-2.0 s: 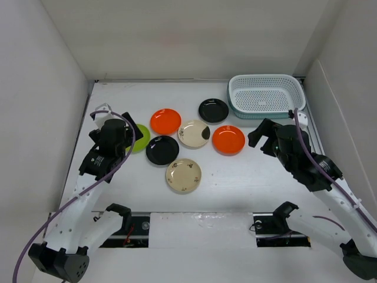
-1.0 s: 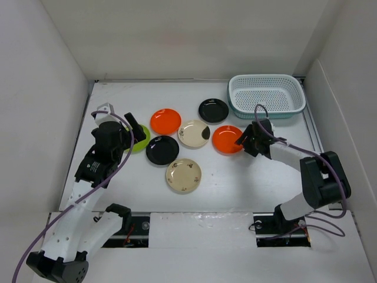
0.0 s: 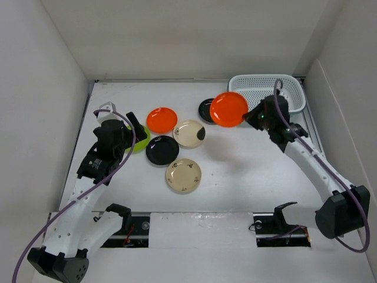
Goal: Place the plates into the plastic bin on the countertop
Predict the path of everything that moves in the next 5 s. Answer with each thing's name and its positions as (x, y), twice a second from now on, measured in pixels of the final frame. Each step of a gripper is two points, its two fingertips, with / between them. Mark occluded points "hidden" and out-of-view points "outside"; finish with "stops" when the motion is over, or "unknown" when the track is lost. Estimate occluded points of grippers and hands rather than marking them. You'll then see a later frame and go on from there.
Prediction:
orange plate: (229, 109) (250, 86) (250, 95) (251, 101) hidden (251, 101) stops
cream plate with dark patch: (189, 133) (189, 133) (189, 133) (189, 133) (189, 133) (189, 133) (191, 135) (217, 92) (241, 88) (256, 94) (253, 100)
robot's right gripper: (245, 115)/(245, 115) (271, 83)/(271, 83) (267, 93)/(268, 94) (256, 91)/(270, 102) (207, 123)/(221, 128) (201, 133)/(207, 135) (204, 135)/(204, 135) (223, 98)/(223, 98) (268, 92)/(268, 92) (269, 98)/(269, 98) (263, 95)/(268, 99)

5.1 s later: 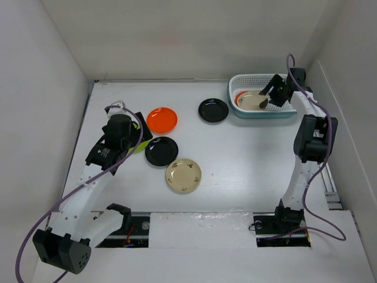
orange plate: (162, 120) (162, 120) (162, 120) (162, 120) (164, 118) (201, 76) (254, 95) (253, 99) (250, 100) stops
robot's left gripper: (127, 137)/(148, 129) (126, 138)/(147, 130) (120, 146)/(140, 136) (117, 147)/(137, 136) (122, 145)/(142, 135) (128, 143)/(148, 134) (128, 141)/(148, 133) (128, 140)/(149, 133) (129, 140)/(149, 132) (124, 141)/(145, 132) (124, 141)/(144, 132)
robot's right gripper: (260, 93)/(269, 101) (242, 79)/(259, 87) (182, 129)/(196, 131) (172, 118)/(181, 122) (175, 121)/(175, 121) (215, 78)/(215, 78) (268, 99)/(268, 99) (265, 96)/(269, 101) (240, 88)/(255, 96) (197, 158)/(209, 158) (193, 169)/(193, 169)

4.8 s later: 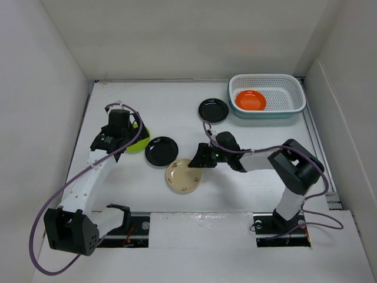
beige patterned plate: (183, 175) (189, 173) (233, 122) (257, 95) (253, 99) stops
black plate: (161, 151) (161, 151) (161, 151) (161, 151) (161, 151) (161, 151) (161, 151) (176, 138) (227, 105) (258, 89) (255, 95)
robot's left gripper: (124, 141)/(144, 132) (124, 141)/(144, 132) (124, 141)/(145, 132) (125, 140)/(145, 132) (126, 140)/(146, 132) (118, 143)/(138, 132) (116, 142)/(136, 131) (116, 142)/(136, 131) (118, 142)/(138, 131) stops
robot's right gripper: (189, 166)/(196, 166) (202, 167)/(202, 167) (260, 90)/(260, 90) (271, 98)/(271, 98) (262, 85)/(275, 96) (187, 139)/(202, 141) (176, 149)/(185, 151) (184, 149)/(184, 149) (248, 85)/(248, 85) (270, 103)/(270, 103) (262, 90)/(273, 102)

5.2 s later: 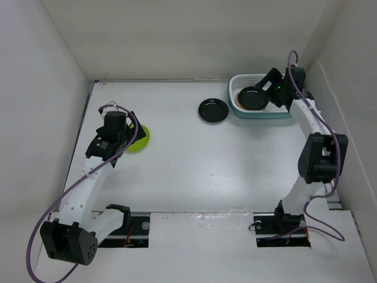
black plate: (213, 110) (213, 110) (213, 110) (214, 110) (198, 107) (196, 118) (211, 106) (236, 83) (253, 82) (255, 95) (252, 98)
robot's left gripper: (120, 141)/(141, 130) (147, 131)/(165, 123) (190, 112)/(204, 104) (201, 109)/(201, 109) (183, 106)/(184, 106) (180, 116)/(181, 116) (184, 116)/(185, 116) (160, 121)/(178, 113) (143, 125)/(162, 116) (139, 132)/(157, 122) (129, 133)/(147, 121)
robot's right gripper: (255, 86)/(268, 98) (233, 119)/(248, 126) (239, 128)/(254, 133) (241, 129)/(255, 135) (229, 129)/(242, 135) (216, 120)/(227, 123) (208, 120)/(214, 122) (230, 93)/(231, 93) (263, 89)/(263, 89) (259, 87)/(268, 100) (245, 69)/(259, 80)

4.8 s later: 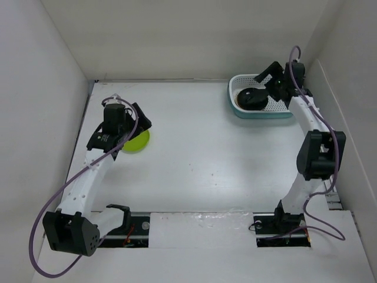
lime green plate: (134, 138) (134, 138) (134, 138) (134, 138) (150, 115) (205, 81) (246, 84) (250, 94) stops
robot's left gripper: (131, 133)/(150, 122) (125, 136)/(142, 122) (92, 145)/(105, 126) (94, 144)/(107, 126) (98, 143)/(112, 126) (113, 139)/(128, 125) (116, 137)/(130, 124) (116, 138)/(131, 125) (115, 138)/(129, 125) (98, 122)/(115, 108) (108, 139)/(125, 128)
robot's right gripper: (255, 78)/(267, 91) (238, 89)/(252, 100) (150, 142)/(163, 143) (143, 133)/(151, 136) (152, 135)/(152, 135) (225, 75)/(225, 75) (266, 91)/(266, 91) (261, 92)/(266, 98) (262, 71)/(274, 85) (267, 99)/(286, 110) (292, 124)/(312, 133)

